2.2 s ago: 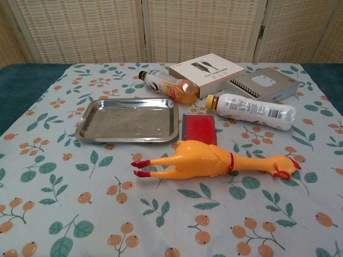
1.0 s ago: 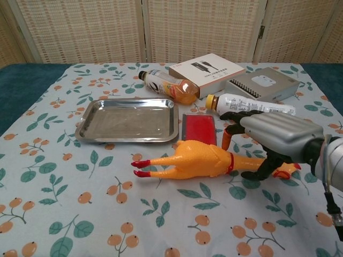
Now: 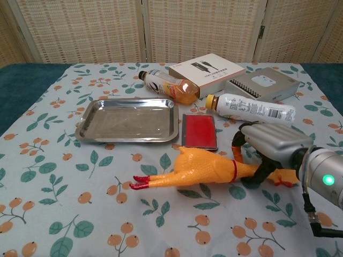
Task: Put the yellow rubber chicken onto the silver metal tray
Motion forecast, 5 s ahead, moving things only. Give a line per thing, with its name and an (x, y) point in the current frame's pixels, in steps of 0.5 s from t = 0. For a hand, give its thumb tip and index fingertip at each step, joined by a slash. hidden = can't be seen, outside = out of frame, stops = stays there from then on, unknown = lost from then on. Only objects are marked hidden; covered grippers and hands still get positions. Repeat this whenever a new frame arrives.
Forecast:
yellow rubber chicken: (217, 170) (208, 155) (186, 134) (161, 120) (139, 114) (136, 112) (133, 111) (131, 111) (130, 111) (130, 110) (132, 107)
right robot hand: (242, 181)/(240, 163) (229, 164)/(231, 148) (207, 143)/(209, 125) (182, 132)/(183, 112) (160, 128)/(163, 108) (154, 126)/(158, 106) (144, 128)/(150, 107) (140, 128)/(146, 107) (137, 128)/(144, 107) (135, 128)/(142, 107) (138, 119)/(144, 99)
left robot hand: outside outside outside (29, 135)/(64, 83) (74, 127)/(102, 77) (88, 137)/(114, 83) (96, 130)/(117, 77) (97, 132)/(117, 80) (99, 132)/(117, 82) (104, 125)/(120, 86) (104, 123)/(116, 89)

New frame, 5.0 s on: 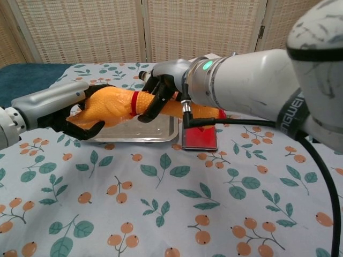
yellow rubber chicken: (132, 107) (134, 110) (135, 110) (134, 110) (133, 110) (136, 107) (154, 93) (164, 88) (148, 98) (137, 100) (137, 103)
right robot hand: (138, 119)/(144, 99) (141, 119)/(147, 99) (143, 120)/(148, 99) (142, 120)/(148, 99) (141, 121)/(147, 100) (146, 117)/(152, 96) (165, 106)/(171, 86) (174, 103)/(181, 85) (159, 111)/(166, 94) (149, 111)/(154, 93) (149, 112)/(153, 94)
left robot hand: (104, 123)/(116, 89) (105, 133)/(114, 96) (107, 143)/(121, 96) (108, 139)/(120, 95) (109, 128)/(109, 96) (105, 135)/(119, 89) (67, 112)/(86, 63) (28, 93)/(46, 47) (17, 100)/(36, 53) (16, 102)/(35, 56) (18, 104)/(37, 58)

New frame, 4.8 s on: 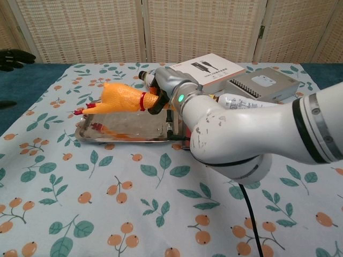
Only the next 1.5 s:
yellow rubber chicken: (136, 101) (139, 106) (153, 109) (151, 113)
right robot hand: (148, 111)/(153, 93) (151, 115)/(153, 96) (155, 115)/(151, 72) (169, 102)/(161, 53)
left robot hand: (16, 103)/(35, 58) (20, 104)/(40, 58) (23, 105)/(42, 59) outside

